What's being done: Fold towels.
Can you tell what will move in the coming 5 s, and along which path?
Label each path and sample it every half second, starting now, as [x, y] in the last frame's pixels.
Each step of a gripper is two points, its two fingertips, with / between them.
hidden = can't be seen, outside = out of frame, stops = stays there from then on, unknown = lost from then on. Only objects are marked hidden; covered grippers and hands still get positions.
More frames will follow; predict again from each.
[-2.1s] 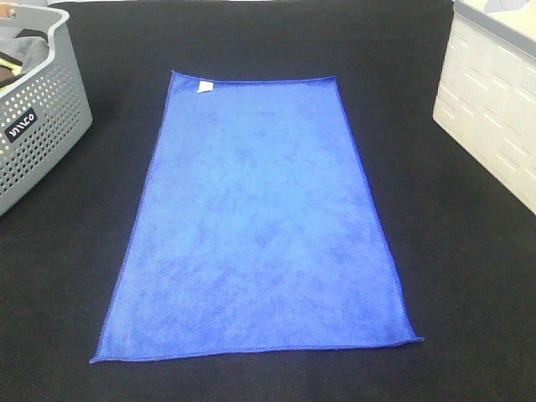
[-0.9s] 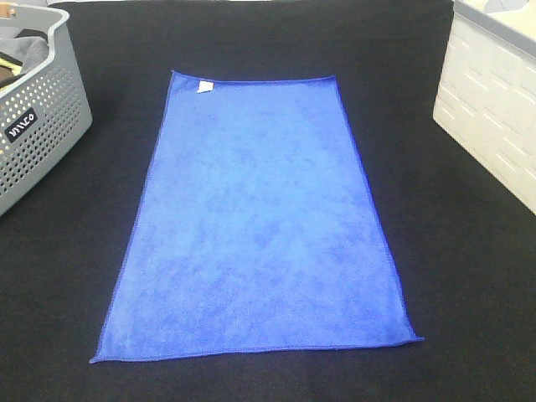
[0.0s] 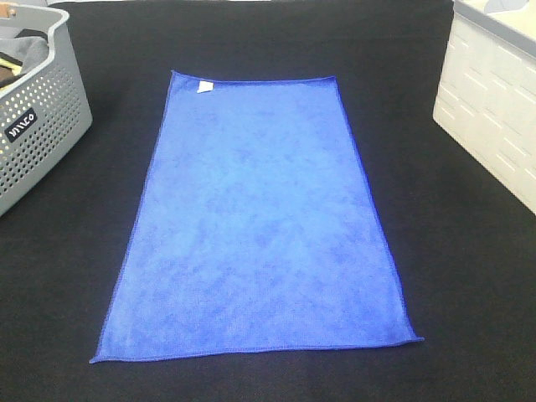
left gripper: outside outside outside outside outside outside outside [126, 295]/[82, 318] [132, 298]/[100, 316] [145, 303]/[133, 313] [140, 317]/[136, 324]
right gripper: outside outside outside outside outside outside outside [381, 291]/[435, 312] [377, 293]/[417, 310] [370, 298]/[384, 306] [384, 307]/[390, 313]

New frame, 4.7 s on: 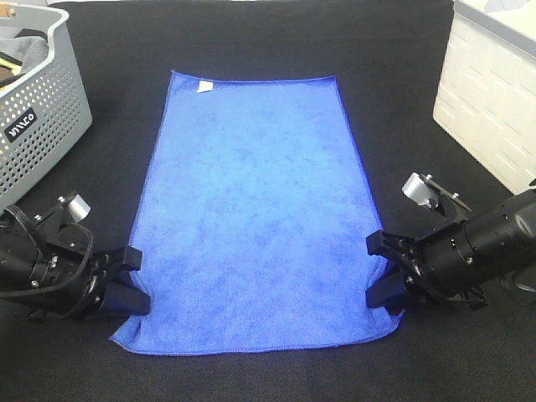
blue towel: [256, 228] [257, 236] [250, 268] [248, 235] [247, 203] [246, 175] [246, 154] [248, 159] stops
left gripper: [149, 305]/[144, 312] [134, 326]/[130, 332] [90, 387]/[87, 394] [105, 297]/[102, 303] [124, 203]/[121, 209] [146, 124]/[143, 129] [161, 81]/[154, 86] [173, 87]/[150, 96] [183, 107]/[151, 120] [176, 132]/[143, 150] [164, 143]/[128, 162]
right gripper: [368, 299]/[374, 305] [393, 315]/[398, 321] [414, 391]/[418, 398] [392, 291]/[397, 297] [368, 195]/[372, 201] [349, 132]/[354, 136] [339, 98]/[350, 102] [327, 110]/[360, 115] [323, 119]/[371, 126] [340, 136]/[389, 148] [353, 159]/[399, 176]

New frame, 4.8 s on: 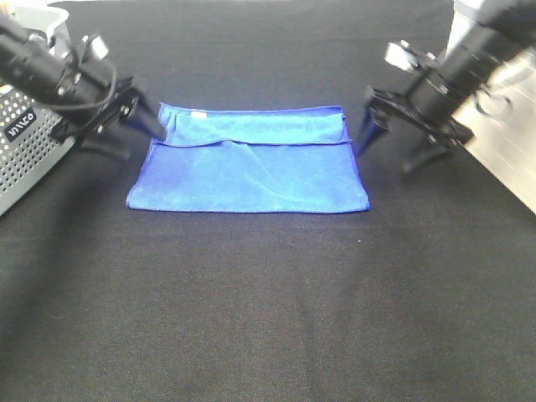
blue towel: [249, 162] [249, 162] [249, 162] [251, 161] [249, 173] [241, 190] [239, 184] [237, 177] [237, 176] [238, 178] [224, 174]
left gripper: [165, 137]/[130, 157] [163, 152]/[126, 170] [161, 168]/[122, 183] [173, 189]/[144, 196] [153, 211]/[148, 212] [129, 222]/[125, 223] [125, 194]/[121, 195] [121, 166]/[117, 168] [136, 160]/[121, 165] [148, 158]/[105, 171] [138, 149]/[102, 159]
right gripper: [358, 153]/[405, 171] [345, 168]/[391, 184] [333, 183]/[378, 198] [333, 185]/[362, 193] [351, 202]/[357, 203] [360, 209]/[365, 209] [356, 185]/[361, 186] [352, 161]/[357, 162] [343, 160]/[360, 165] [336, 160]/[381, 173] [334, 159]/[386, 175]

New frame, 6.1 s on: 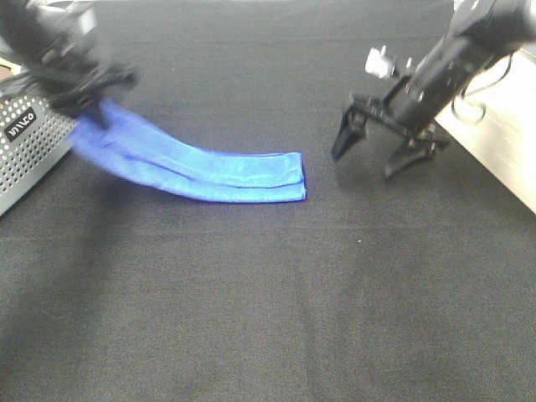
blue towel: [186, 163] [220, 167] [249, 170] [251, 171] [253, 172] [255, 173] stops
left gripper: [106, 126]/[100, 126] [210, 133]/[186, 140] [295, 136]/[255, 149] [261, 107]/[218, 122] [227, 77]/[181, 96] [203, 62]/[155, 82] [191, 56]/[139, 69] [151, 36]/[89, 35] [120, 37]/[49, 25] outside outside
right gripper: [335, 158]/[387, 176] [339, 146]/[394, 163] [338, 134]/[393, 153] [295, 130]/[346, 154] [253, 127]/[298, 156] [240, 135]/[282, 165] [284, 142]/[331, 162] [327, 109]/[385, 122] [383, 112]/[452, 121] [435, 152]/[511, 163] outside

